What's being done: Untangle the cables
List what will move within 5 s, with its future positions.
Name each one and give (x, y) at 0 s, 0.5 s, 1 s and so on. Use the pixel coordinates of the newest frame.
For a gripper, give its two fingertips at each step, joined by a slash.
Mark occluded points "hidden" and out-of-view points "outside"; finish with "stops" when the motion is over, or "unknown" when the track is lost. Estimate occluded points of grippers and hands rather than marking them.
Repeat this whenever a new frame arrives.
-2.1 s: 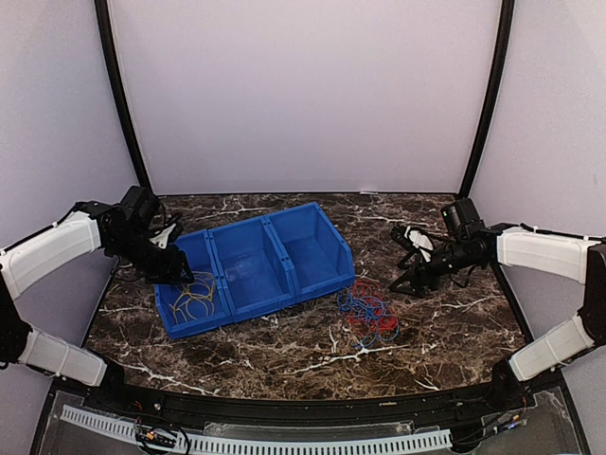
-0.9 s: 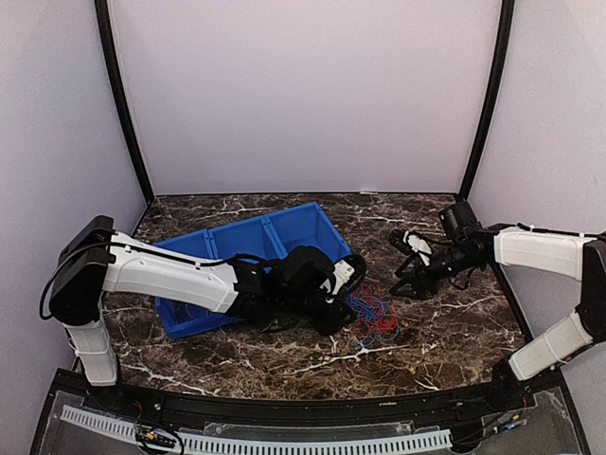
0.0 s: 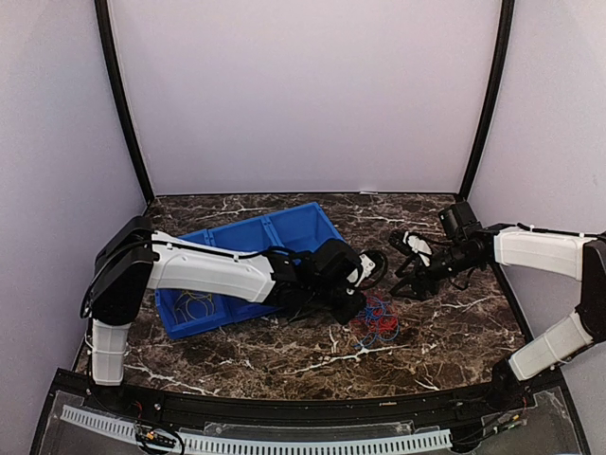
robot's left gripper: (354, 296)/(362, 305) (356, 300)/(357, 301) (353, 292)/(353, 292) (349, 273)/(359, 281) (341, 287)/(350, 296) (354, 292)/(359, 298) (357, 298)/(360, 302) (357, 299)/(357, 299) (358, 274)/(358, 274) (357, 273)/(363, 280) (365, 282)/(366, 284)
robot's right gripper: (392, 293)/(397, 274) (392, 293)/(398, 274) (387, 274)/(393, 246) (369, 293)/(371, 266) (379, 290)/(381, 265) (379, 291)/(381, 267) (378, 292)/(381, 268) (378, 292)/(381, 269) (372, 295)/(373, 273) (367, 277)/(367, 276) (370, 272)/(370, 270)

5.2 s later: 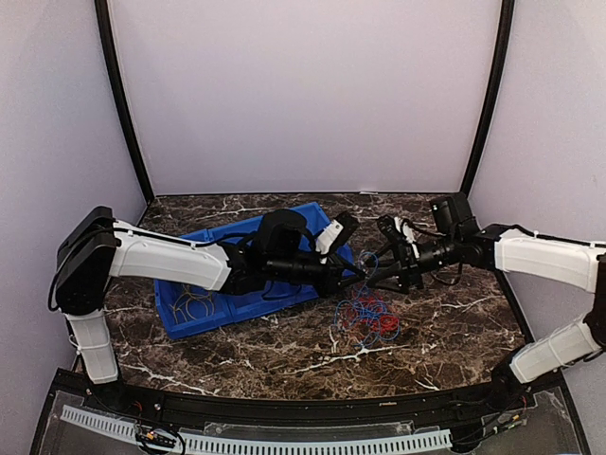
blue cable: (361, 295) (336, 266) (262, 193) (149, 112) (185, 159) (152, 167) (197, 168) (231, 223) (246, 265) (251, 275) (252, 281)
blue cable: (374, 318) (360, 317) (357, 313) (360, 311) (363, 308) stops
blue cable: (365, 314) (353, 312) (351, 309) (355, 308) stops
red cable: (367, 309) (358, 308) (351, 306) stops
red cable: (376, 318) (365, 319) (359, 319) stops
robot's left gripper: (363, 276)/(363, 276) (337, 237)/(338, 237) (286, 136)/(286, 136) (133, 10)/(134, 10) (172, 110)/(173, 110) (162, 116)/(162, 116) (193, 110)/(194, 110) (233, 187)/(234, 187) (247, 226)/(247, 226) (247, 239)/(260, 240) (223, 221)/(260, 222)
robot's right gripper: (368, 285)/(367, 265) (351, 313)/(351, 305) (346, 306)/(346, 305) (358, 311)/(359, 308) (365, 295)/(369, 280) (380, 265)/(386, 240) (385, 282)/(393, 253) (386, 285)/(392, 254) (385, 285)/(392, 254) (386, 283)/(394, 252) (388, 272)/(402, 242)

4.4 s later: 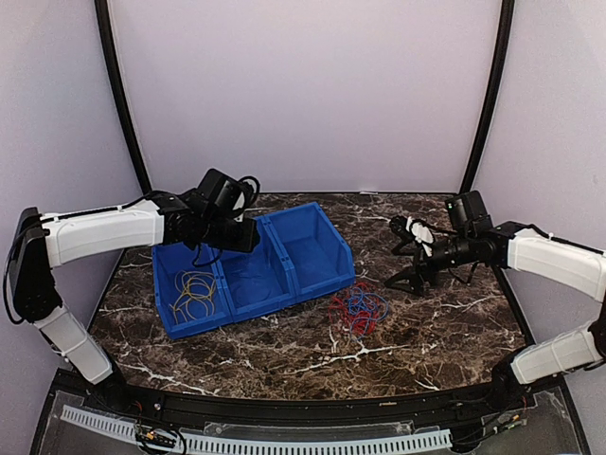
blue cable: (365, 307) (365, 307) (365, 307) (365, 307) (366, 309) (368, 310) (370, 309) (370, 309) (368, 306) (356, 297) (333, 284)
blue cable: (358, 304) (358, 304) (358, 304) (358, 304) (358, 306) (359, 310) (362, 315) (363, 317) (361, 315) (355, 311) (343, 306)
red cable: (353, 306) (353, 306) (353, 306) (353, 306) (354, 307) (355, 310) (358, 316) (359, 318) (358, 319) (354, 319) (352, 321)
red cable: (360, 317) (360, 317) (360, 317) (360, 317) (360, 317) (361, 320) (363, 324) (364, 326) (363, 326) stops
robot's left gripper: (248, 239)/(258, 240) (229, 228)/(266, 230) (218, 210)/(255, 215) (242, 214)/(270, 221) (331, 268)/(345, 280) (341, 279)/(355, 293) (361, 284)/(371, 301) (368, 297)/(374, 306) (373, 293)/(373, 294) (351, 281)/(352, 281) (319, 269)/(319, 269)
robot's right gripper: (386, 283)/(394, 252) (387, 277)/(398, 247) (394, 232)/(413, 205) (391, 283)/(398, 269) (385, 305)/(389, 297) (383, 299)/(383, 299) (384, 293)/(384, 293) (386, 292)/(386, 292) (387, 298)/(386, 290) (367, 309)/(364, 288) (348, 321)/(349, 314)

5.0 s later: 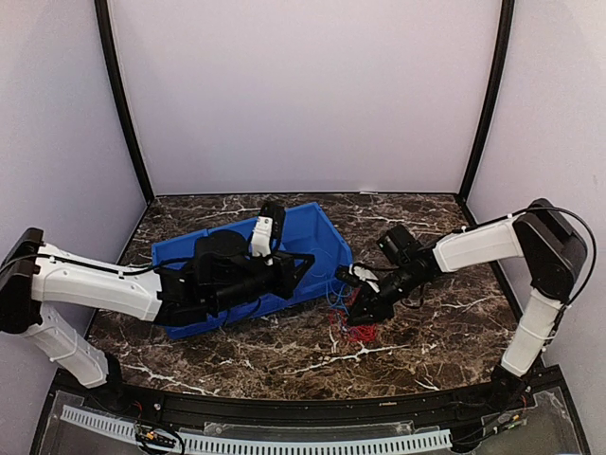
blue cable: (332, 283) (238, 182) (214, 192) (229, 221) (238, 242) (248, 258) (250, 272) (251, 276) (252, 278) (252, 278) hidden
robot's left gripper: (312, 258)/(312, 258) (201, 128)/(201, 128) (192, 149)/(193, 149) (210, 154)/(210, 154) (217, 164)/(217, 164) (238, 190)/(238, 190) (248, 239)/(249, 239) (238, 254)/(256, 258) (260, 226)/(280, 234) (312, 278)/(327, 294) (327, 289)/(341, 303)
robot's right gripper: (348, 323)/(349, 317) (346, 324)/(347, 322) (347, 325)/(348, 322) (358, 299)/(360, 282) (390, 284)/(397, 262) (390, 283)/(396, 260) (389, 286)/(395, 264) (388, 288)/(394, 266) (381, 310)/(383, 288) (374, 314)/(375, 306) (373, 312)/(373, 311)

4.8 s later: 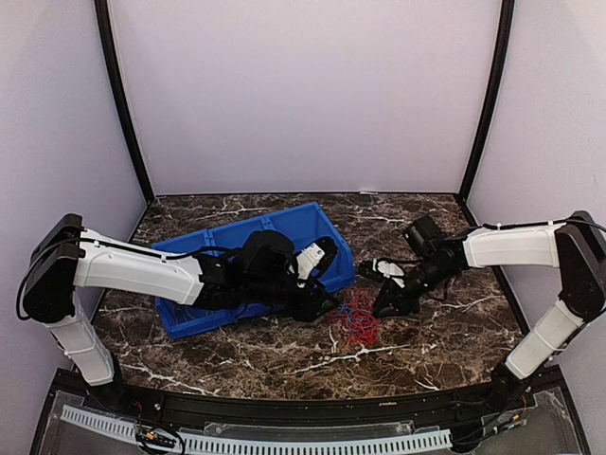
blue cable: (351, 314) (356, 310) (358, 312) (359, 309) (352, 303) (329, 286) (287, 237) (239, 190) (219, 181) (243, 230) (249, 260)
red cable: (356, 315) (357, 315) (357, 317) (357, 319) (355, 323) (353, 327) (352, 329) (352, 328) (354, 325) (357, 320) (357, 320)
robot's left gripper: (324, 289)/(338, 304) (338, 298)/(350, 313) (349, 299)/(358, 311) (363, 302)/(364, 303) (353, 274)/(354, 274) (321, 271)/(321, 271) (264, 211)/(264, 212) (181, 114)/(182, 113) (185, 138)/(185, 138) (233, 195)/(233, 195) (249, 221)/(250, 221)
robot's right gripper: (374, 315)/(374, 308) (373, 302)/(373, 302) (374, 307)/(374, 307) (375, 308)/(374, 306) (358, 308)/(356, 288) (345, 327)/(346, 313) (339, 325)/(341, 319) (339, 325)/(341, 319) (341, 325)/(343, 315) (366, 278)/(373, 257) (386, 289)/(393, 265)

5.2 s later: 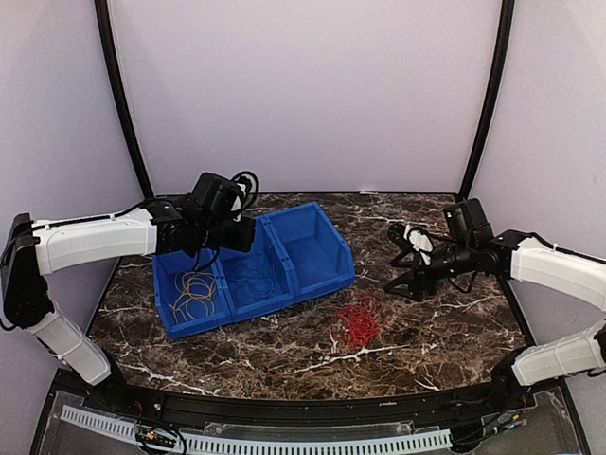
red cable: (357, 319) (357, 319) (357, 319) (357, 319) (357, 319) (356, 316) (351, 309) (338, 297) (309, 259) (261, 206) (239, 180)
red cable: (360, 326) (360, 326) (360, 326) (360, 326) (360, 326) (359, 325) (357, 324) (352, 327) (349, 330) (333, 323) (317, 311)
robot's left gripper: (250, 232)/(250, 232) (242, 232)/(257, 234) (263, 235)/(276, 240) (308, 294)/(319, 302) (323, 326)/(334, 329) (334, 325)/(334, 325) (332, 284)/(332, 284) (320, 266)/(320, 266) (274, 192)/(274, 192) (189, 104)/(189, 104) (170, 55)/(170, 55)
robot's right gripper: (385, 289)/(392, 264) (384, 292)/(391, 267) (384, 298)/(389, 275) (378, 307)/(382, 288) (377, 307)/(382, 288) (377, 305)/(381, 285) (349, 302)/(351, 276) (334, 319)/(335, 312) (333, 325)/(334, 322) (335, 328)/(335, 325) (336, 323)/(336, 318)

